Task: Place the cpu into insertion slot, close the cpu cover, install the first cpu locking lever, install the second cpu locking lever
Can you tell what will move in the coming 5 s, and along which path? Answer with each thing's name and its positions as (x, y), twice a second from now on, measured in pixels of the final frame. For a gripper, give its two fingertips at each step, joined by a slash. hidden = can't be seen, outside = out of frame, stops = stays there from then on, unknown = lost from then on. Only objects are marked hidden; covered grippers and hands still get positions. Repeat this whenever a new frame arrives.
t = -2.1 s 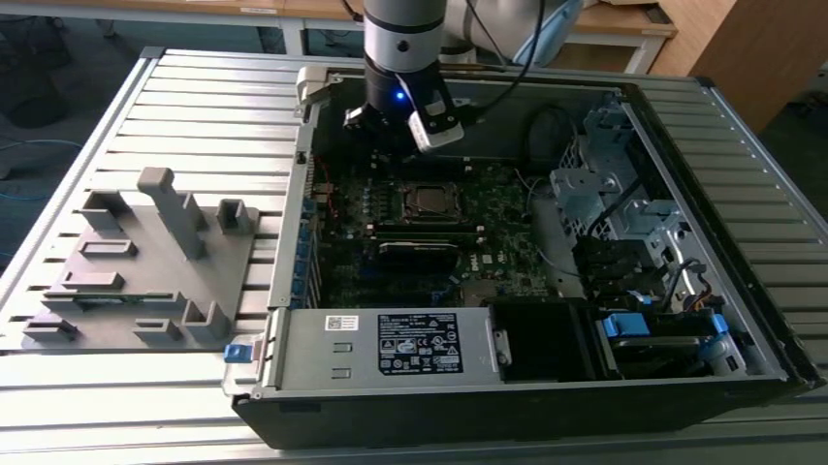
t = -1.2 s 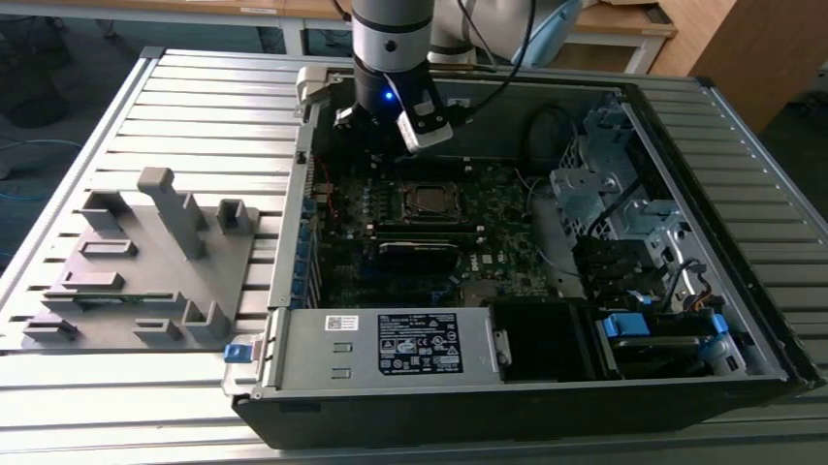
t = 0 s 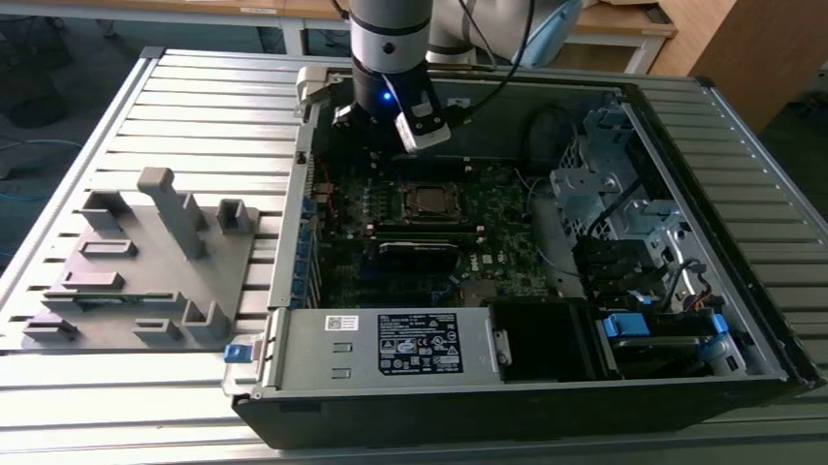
metal CPU locking lever: (392, 167) (392, 167) (392, 167) (392, 167) (392, 167) (392, 167) (394, 166) (400, 165) (408, 164) (424, 171) (424, 171)
gripper: (388, 170)/(388, 170) (385, 169)/(385, 169) (382, 166)/(381, 166) (380, 162)/(380, 162) (379, 159)/(379, 159) (379, 158)/(379, 158) (380, 158)/(380, 158) (390, 158)/(390, 158) (402, 158)/(402, 158) (414, 158)/(414, 158) (415, 158)/(415, 158)

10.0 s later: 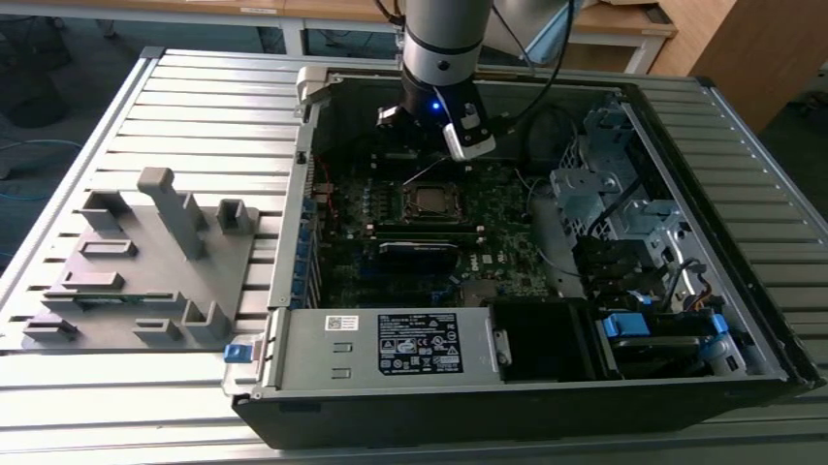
gripper: (423, 164)/(423, 164) (427, 165)/(427, 165) (428, 164)/(428, 164) (428, 163)/(428, 163) (428, 165)/(428, 165) (428, 166)/(428, 166) (428, 166)/(428, 166) (432, 168)/(431, 168) (436, 170)/(436, 170) stops

